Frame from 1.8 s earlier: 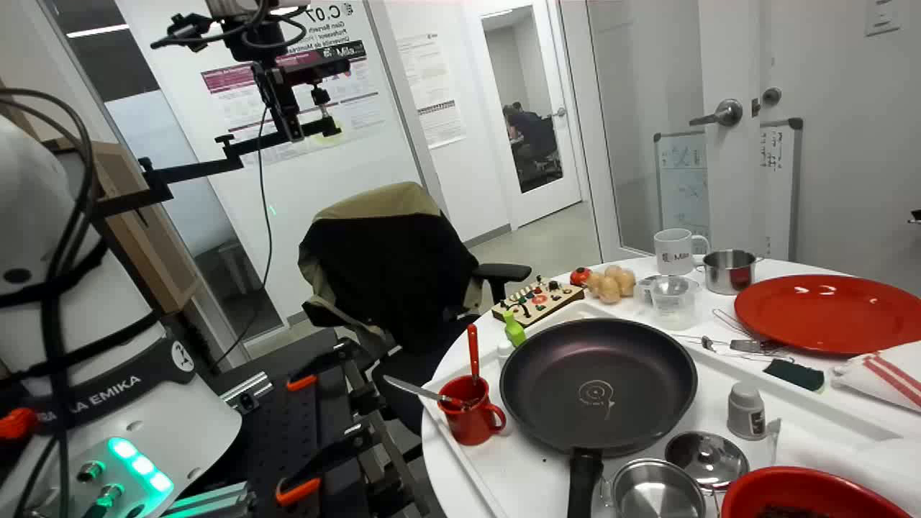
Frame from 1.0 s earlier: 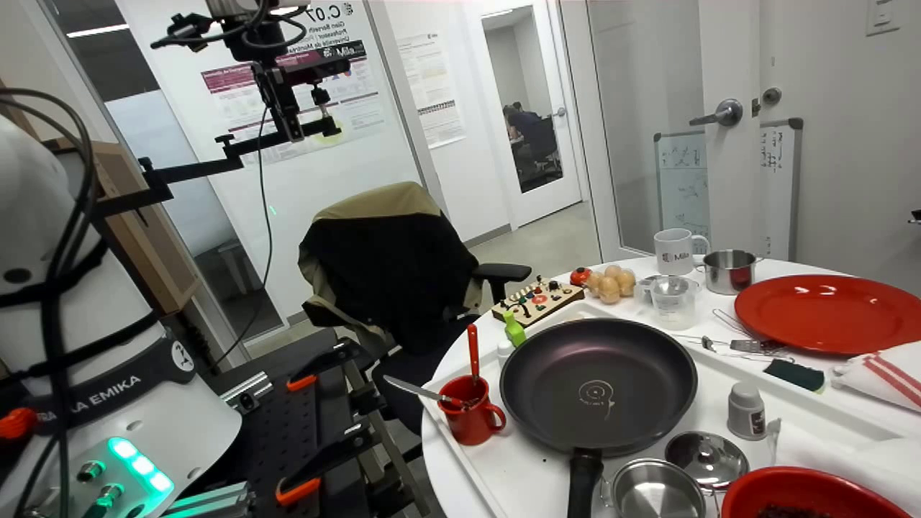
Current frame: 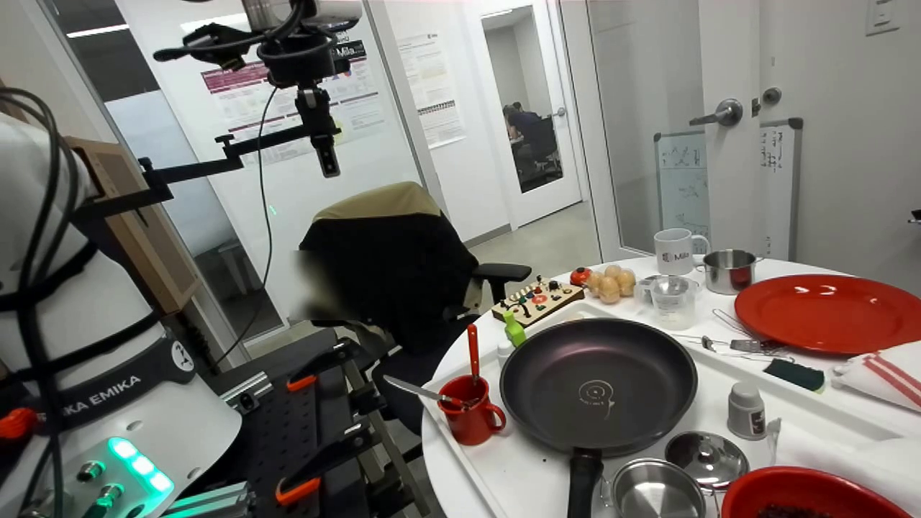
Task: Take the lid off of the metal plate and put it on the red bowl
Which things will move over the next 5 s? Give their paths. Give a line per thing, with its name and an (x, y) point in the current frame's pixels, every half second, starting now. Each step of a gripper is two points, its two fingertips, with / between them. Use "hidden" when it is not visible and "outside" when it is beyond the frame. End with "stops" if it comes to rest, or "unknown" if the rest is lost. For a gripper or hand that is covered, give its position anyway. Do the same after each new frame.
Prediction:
gripper: (333, 176)/(330, 164) (358, 201)/(366, 194) (398, 279)/(408, 253) (502, 410)/(472, 346) outside/(529, 445) outside/(570, 513) outside/(609, 504) outside/(610, 470) outside outside outside

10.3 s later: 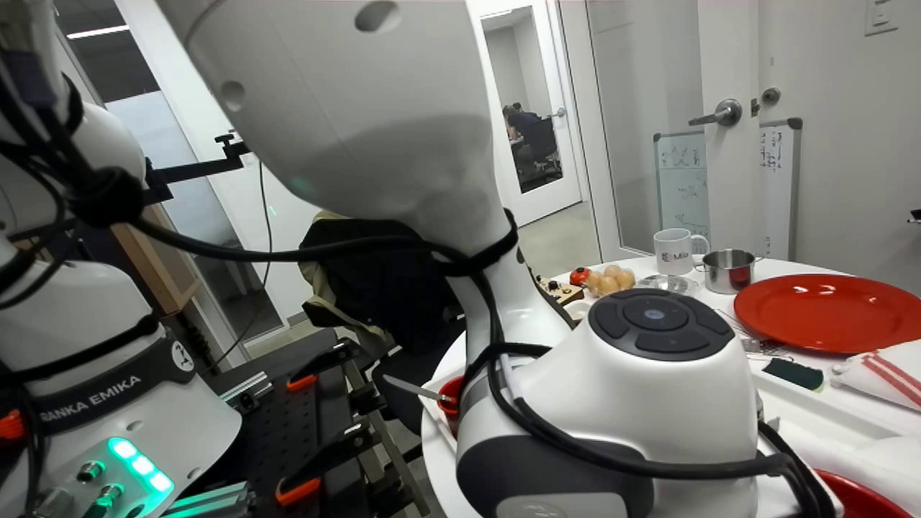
small round lid: hidden hidden hidden hidden hidden hidden hidden hidden (804, 495) (857, 495) (880, 507)
gripper: outside outside outside outside outside outside outside (770, 482)/(768, 481) (834, 486)/(831, 485) (891, 496)/(888, 496) (913, 510)/(909, 508)

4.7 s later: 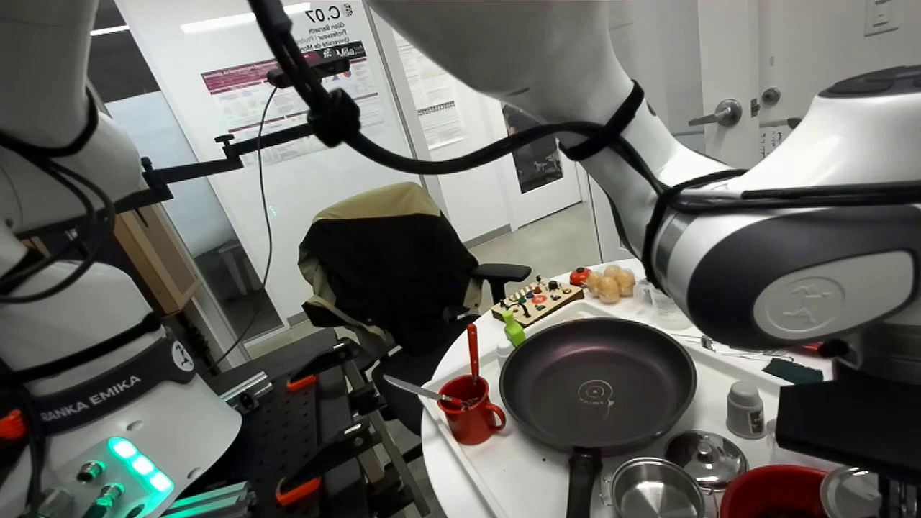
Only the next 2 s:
small round lid: (868, 498) (889, 514) hidden hidden hidden
gripper: (903, 502)/(900, 501) outside/(895, 507) outside outside unknown

